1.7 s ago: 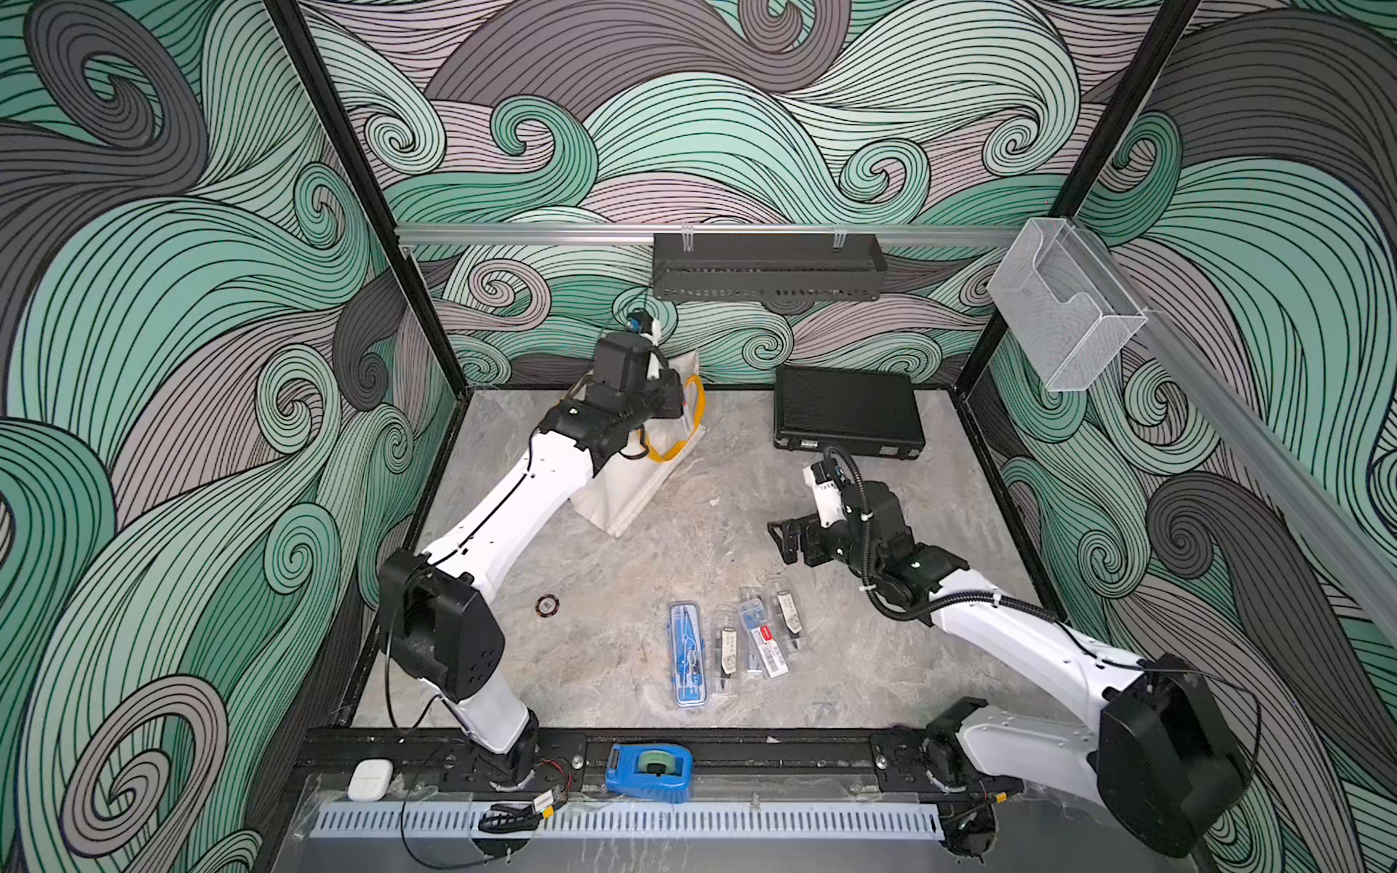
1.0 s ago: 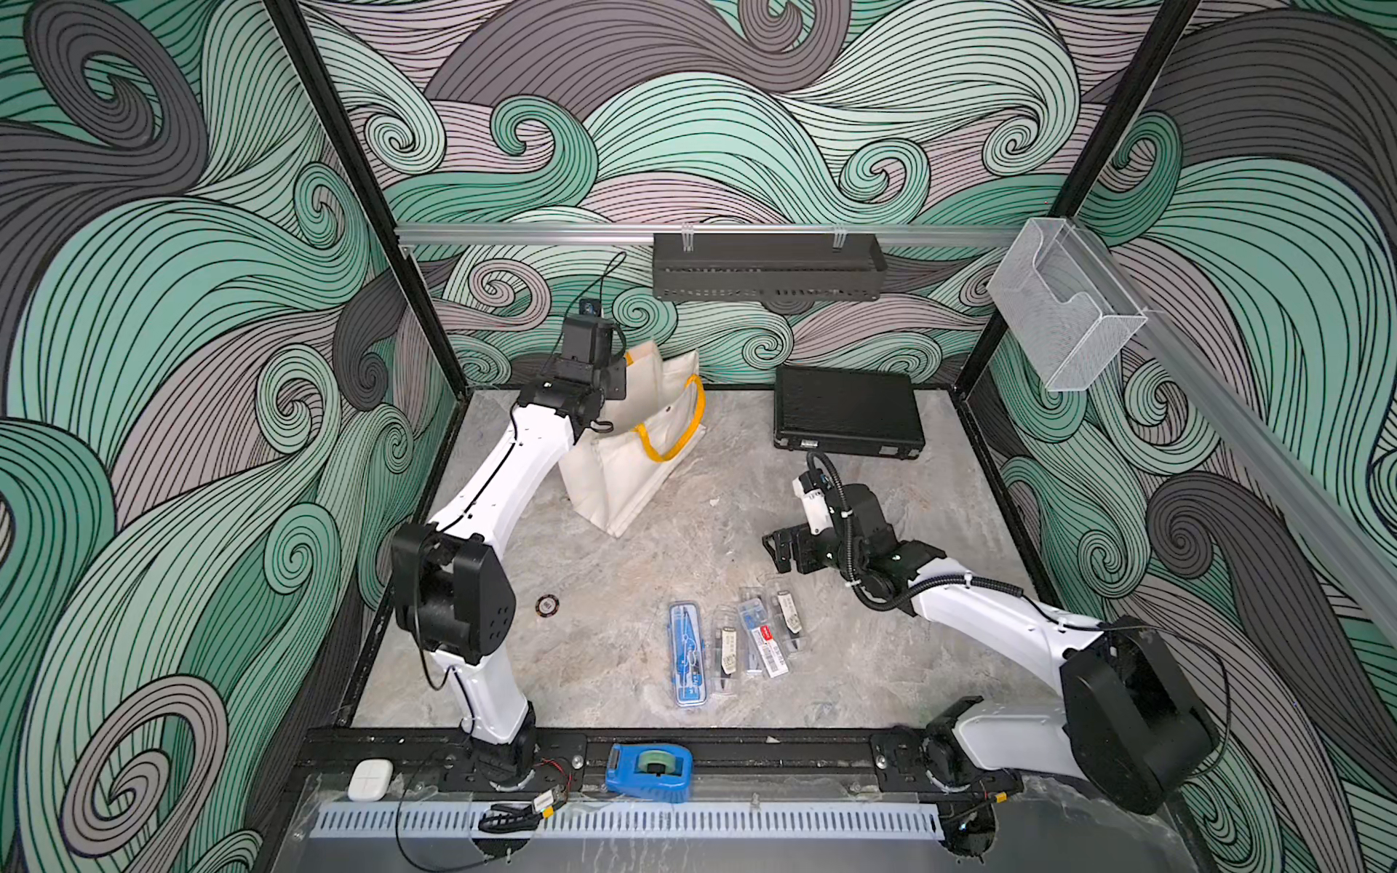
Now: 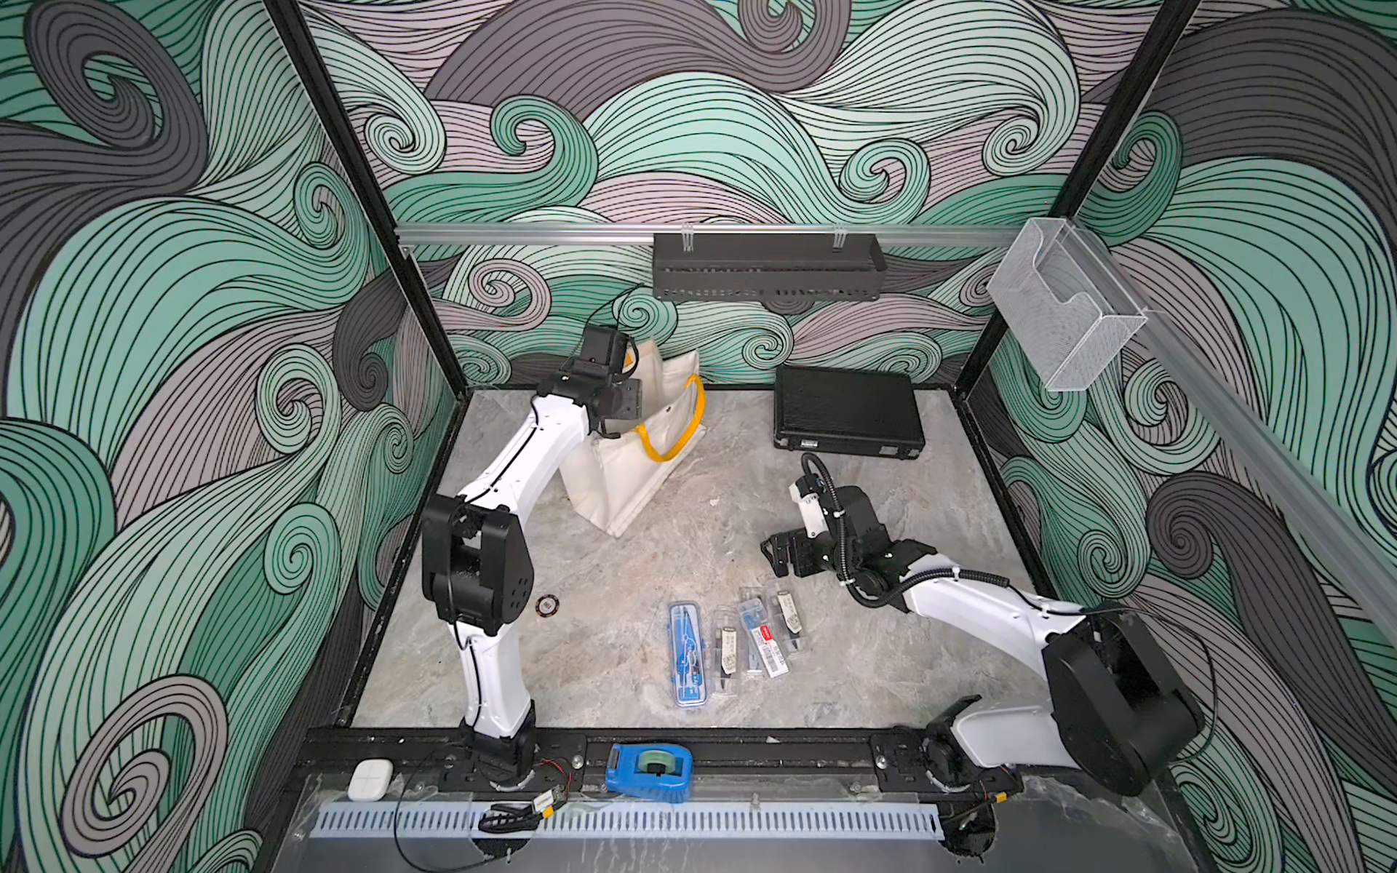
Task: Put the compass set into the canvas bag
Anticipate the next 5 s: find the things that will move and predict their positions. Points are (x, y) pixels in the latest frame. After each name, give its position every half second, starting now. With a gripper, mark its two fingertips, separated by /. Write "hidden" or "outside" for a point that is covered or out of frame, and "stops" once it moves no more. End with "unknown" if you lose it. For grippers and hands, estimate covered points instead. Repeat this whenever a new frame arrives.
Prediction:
clear compass case with red label: (762, 637) (762, 637) (762, 637) (762, 637) (762, 637) (762, 637) (765, 574) (763, 537) (765, 531) (766, 525) (768, 509)
left gripper: (640, 386)/(637, 419) (702, 436)/(695, 470) (744, 482)/(738, 517) (744, 485)/(740, 519) (738, 491)/(736, 526) (740, 487)/(738, 522) (751, 482)/(752, 514) (762, 476)/(763, 501) (768, 485)/(767, 499) (771, 487)/(768, 496) (772, 472)/(770, 481)
right gripper: (760, 543)/(777, 576) (772, 547)/(785, 581) (771, 578)/(784, 613) (760, 635)/(784, 666) (751, 647)/(773, 680) (760, 646)/(777, 670) (762, 594)/(777, 614) (757, 560)/(772, 577) (757, 550)/(771, 568) (757, 542)/(771, 560) (761, 535)/(777, 567)

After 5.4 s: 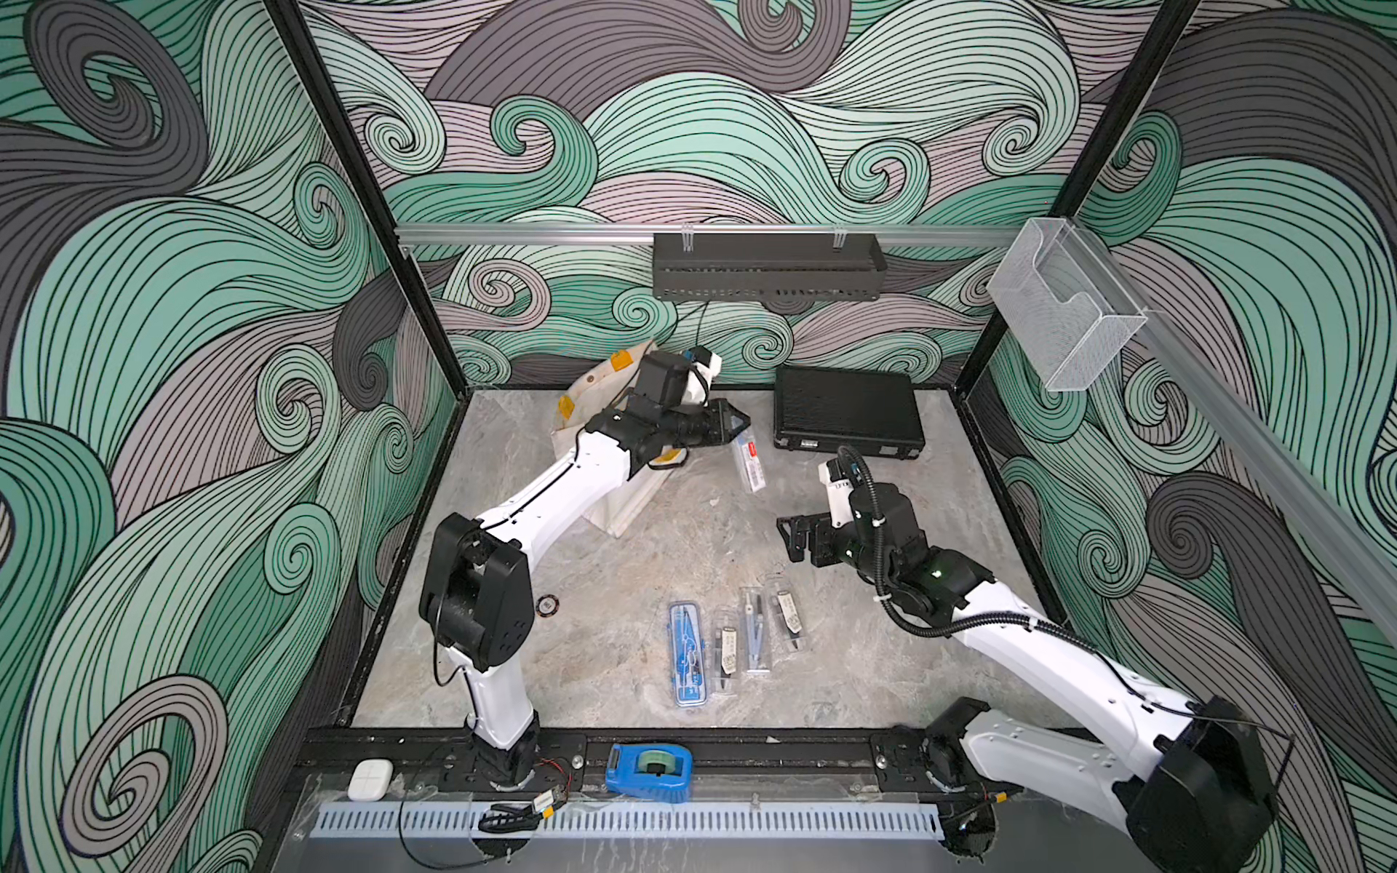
small clear compass pack with white label: (788, 615) (788, 615) (788, 615) (788, 615) (788, 615) (788, 615) (788, 615) (788, 615) (793, 560) (789, 533) (783, 521)
left gripper: (749, 417)/(747, 428) (666, 378)/(665, 392) (637, 388)/(636, 404) (655, 400)/(653, 423) (682, 390)/(680, 427) (737, 436)/(732, 477) (752, 464)/(750, 503) (755, 469)/(753, 509) (762, 473)/(760, 509) (777, 468)/(775, 500) (788, 475)/(786, 494)
right gripper: (777, 522)/(792, 561) (766, 534)/(781, 570) (762, 542)/(776, 577) (763, 546)/(776, 580) (766, 549)/(779, 582) (771, 582)/(785, 615) (772, 608)/(787, 641) (778, 620)/(790, 643) (786, 580)/(799, 598) (782, 554)/(795, 571) (774, 537)/(787, 555)

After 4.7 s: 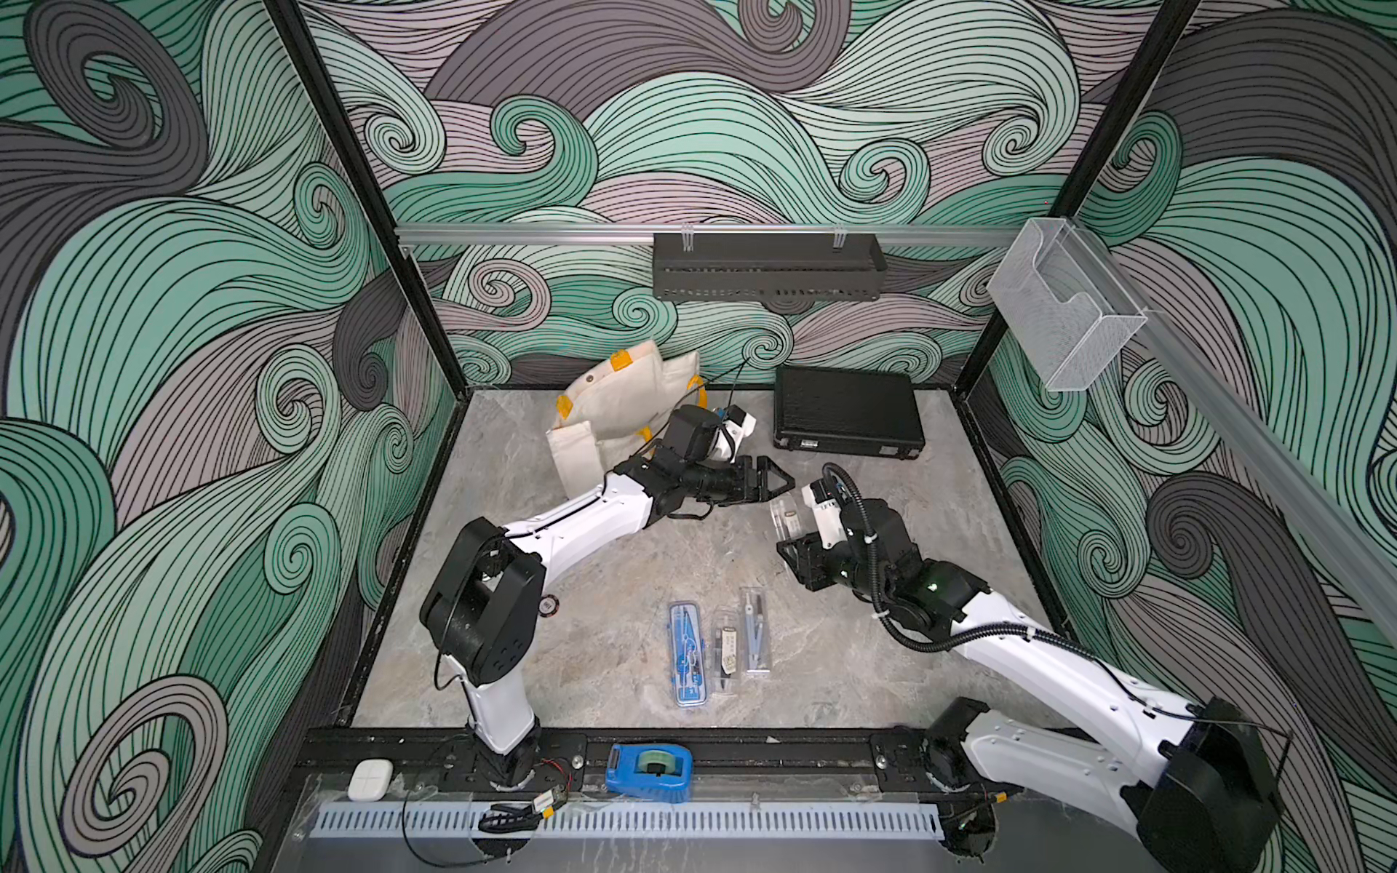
left gripper: (784, 465)/(781, 495) (789, 479)/(787, 493) (783, 482)/(781, 491) (758, 462)/(756, 472) (685, 372)/(684, 386) (665, 381)/(664, 396) (664, 402)/(661, 422) (669, 403)/(665, 436) (724, 435)/(715, 475) (740, 473)/(732, 514) (740, 480)/(733, 522)
right gripper: (779, 546)/(792, 563) (772, 533)/(785, 551) (767, 529)/(781, 550) (763, 532)/(781, 571) (760, 540)/(780, 575) (757, 545)/(775, 579) (754, 548)/(771, 581) (749, 548)/(767, 581) (757, 564)/(771, 596) (749, 613)/(767, 646) (741, 636)/(761, 667)

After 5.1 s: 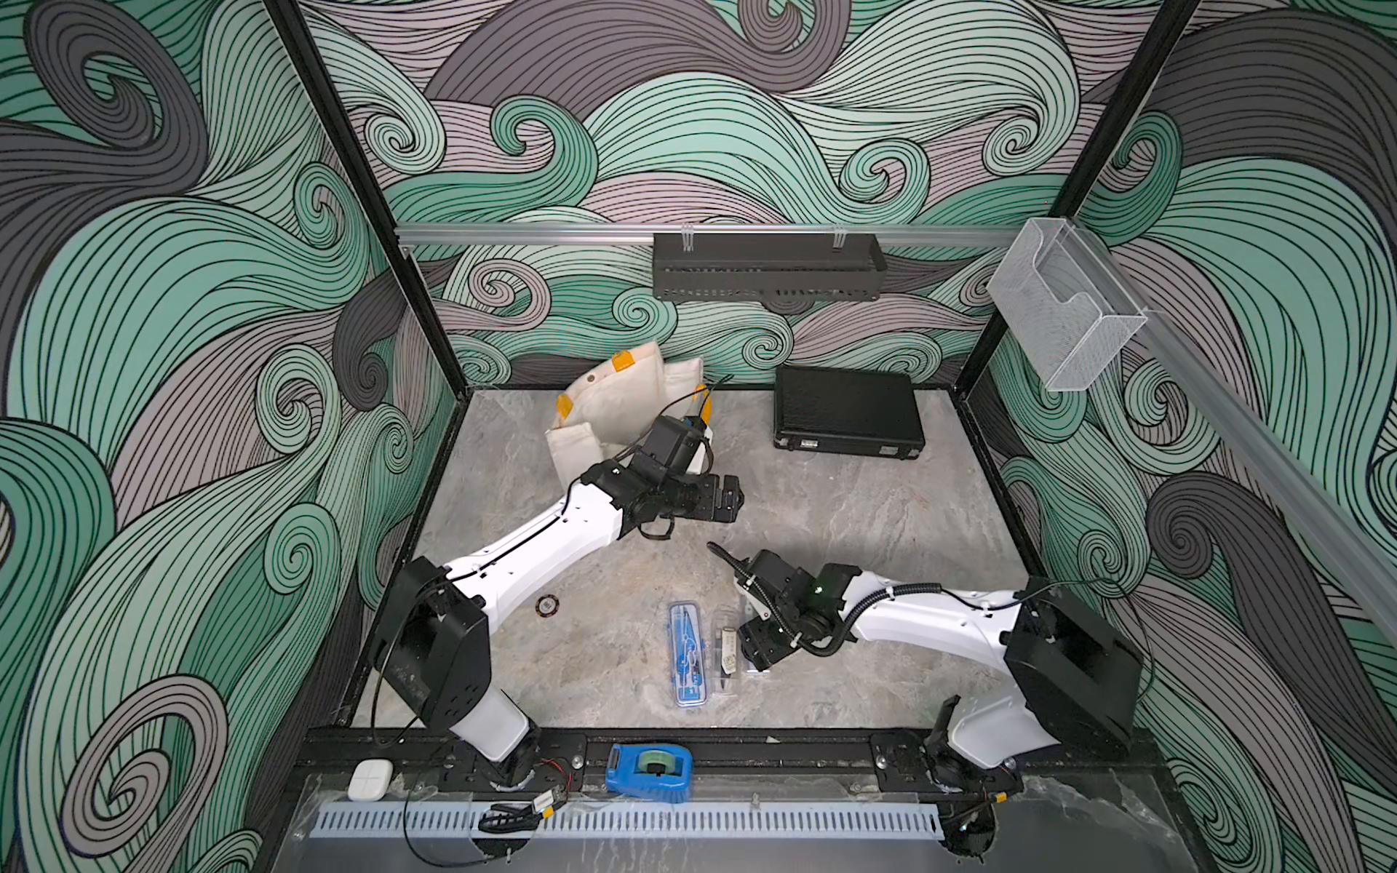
slim clear compass case: (755, 631) (758, 632) (761, 633) hidden (771, 594) (771, 594) (771, 594) (774, 567) (773, 527) (770, 522) (768, 512)
left gripper: (740, 480)/(733, 522) (741, 479)/(734, 521) (742, 478)/(735, 520) (748, 474)/(744, 512) (755, 469)/(753, 507) (743, 466)/(745, 503) (728, 465)/(735, 500) (734, 461)/(741, 494) (751, 457)/(759, 487) (765, 469)/(770, 490) (773, 479)/(773, 488)
right gripper: (740, 639)/(760, 670) (745, 640)/(763, 666) (750, 641)/(766, 662) (763, 611)/(775, 631) (762, 579)/(777, 606) (752, 579)/(768, 611) (750, 593)/(764, 619) (761, 574)/(774, 591) (768, 540)/(783, 557) (763, 532)/(778, 550) (760, 519)/(776, 545)

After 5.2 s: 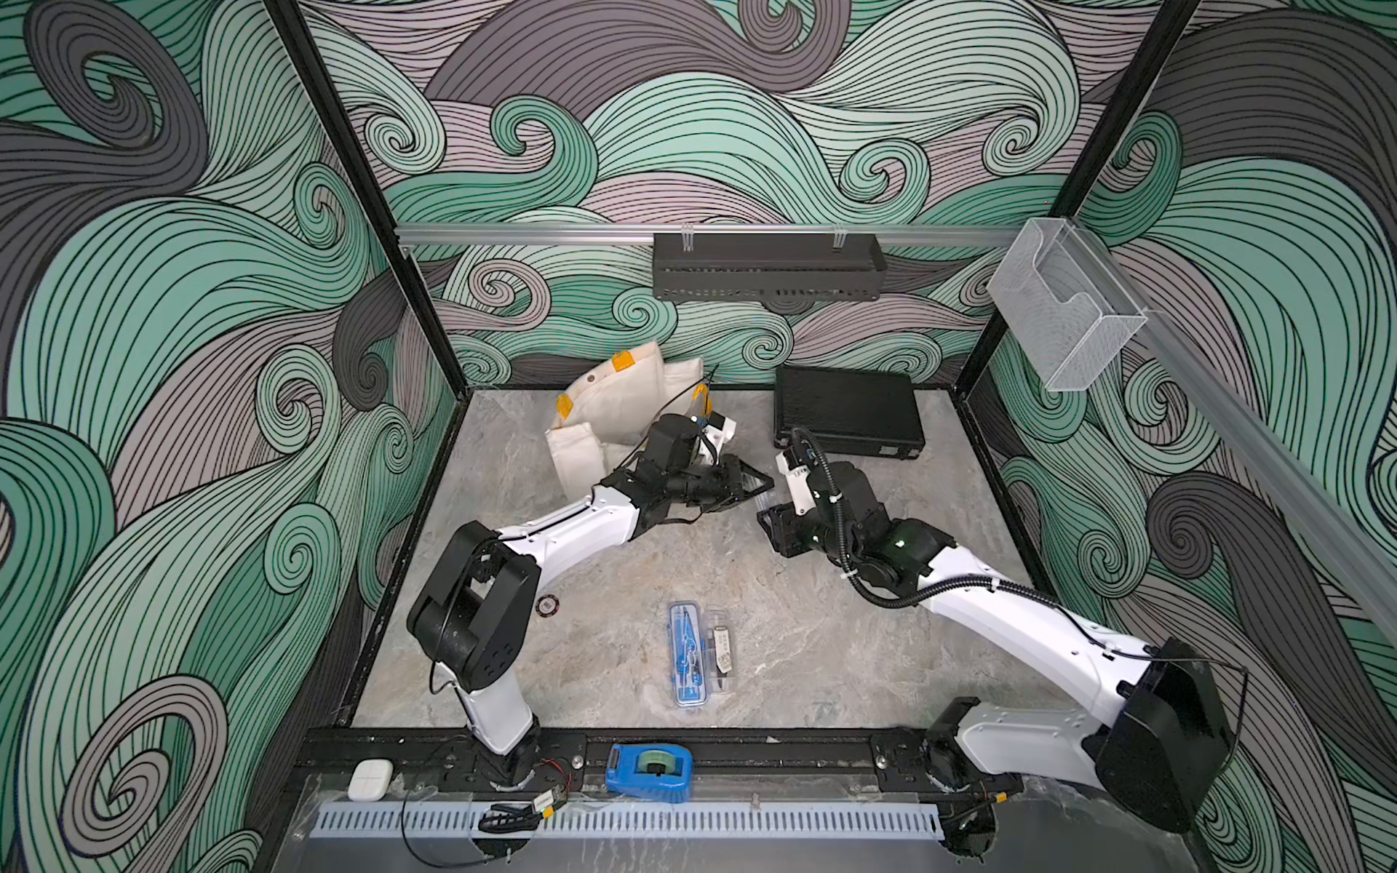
slim clear compass case: (768, 511) (751, 466) (663, 425) hidden hidden hidden hidden hidden hidden hidden hidden
small clear compass pack with white label: (720, 653) (720, 653) (720, 653) (720, 653) (720, 653) (720, 653) (716, 653) (735, 645) (746, 642) (747, 639) (752, 582)
left gripper: (773, 478)/(773, 487) (752, 428)/(750, 437) (671, 384)/(671, 396) (642, 397)/(642, 412) (655, 391)/(655, 426) (649, 400)/(653, 437) (644, 402)/(653, 443) (650, 402)/(656, 442) (655, 404)/(658, 443) (657, 406)/(659, 445) (681, 415)/(681, 451)
right gripper: (757, 515)/(779, 552) (756, 524)/(776, 561) (744, 545)/(764, 579) (722, 584)/(742, 615) (709, 626)/(731, 657) (704, 640)/(727, 670) (697, 646)/(723, 677) (715, 640)/(740, 669) (728, 640)/(752, 666) (736, 642)/(755, 661) (744, 595)/(761, 612)

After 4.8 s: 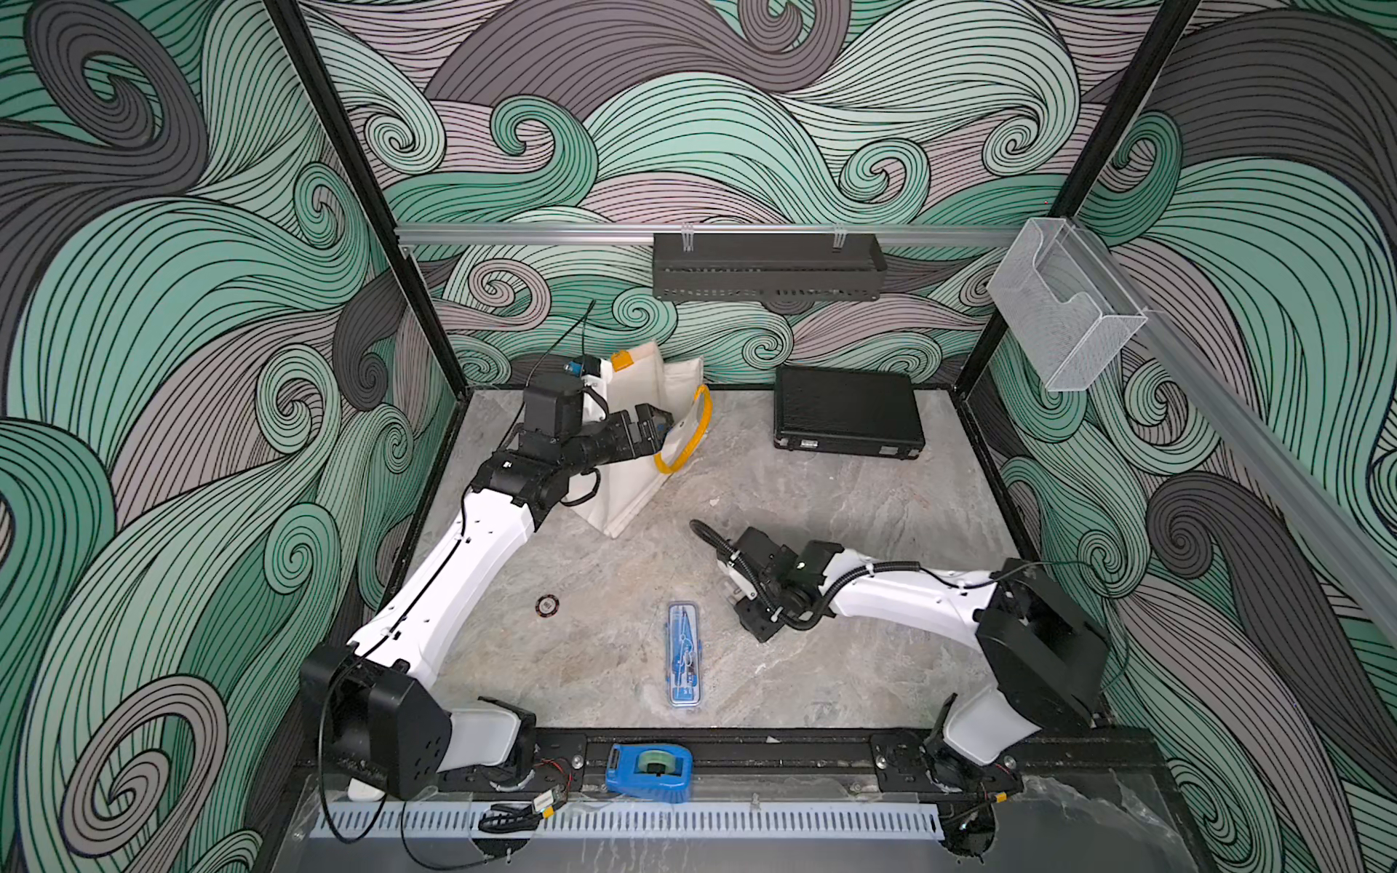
small clear compass pack with white label: (753, 611) (750, 538) (749, 488) (750, 485) (748, 482) (714, 442) hidden hidden hidden hidden hidden
left gripper: (664, 408)/(664, 445) (707, 426)/(708, 460) (742, 443)/(744, 469) (756, 453)/(756, 466) (758, 455)/(757, 464) (718, 408)/(716, 418) (670, 380)/(668, 394) (659, 381)/(658, 402) (664, 379)/(663, 410) (653, 392)/(655, 432) (636, 411)/(641, 455)
right gripper: (744, 622)/(762, 639) (744, 555)/(759, 571) (744, 509)/(757, 525) (744, 504)/(757, 519) (737, 500)/(755, 524) (735, 514)/(760, 549) (723, 547)/(748, 578) (701, 579)/(725, 607) (679, 606)/(703, 632) (660, 623)/(685, 649) (656, 630)/(682, 656)

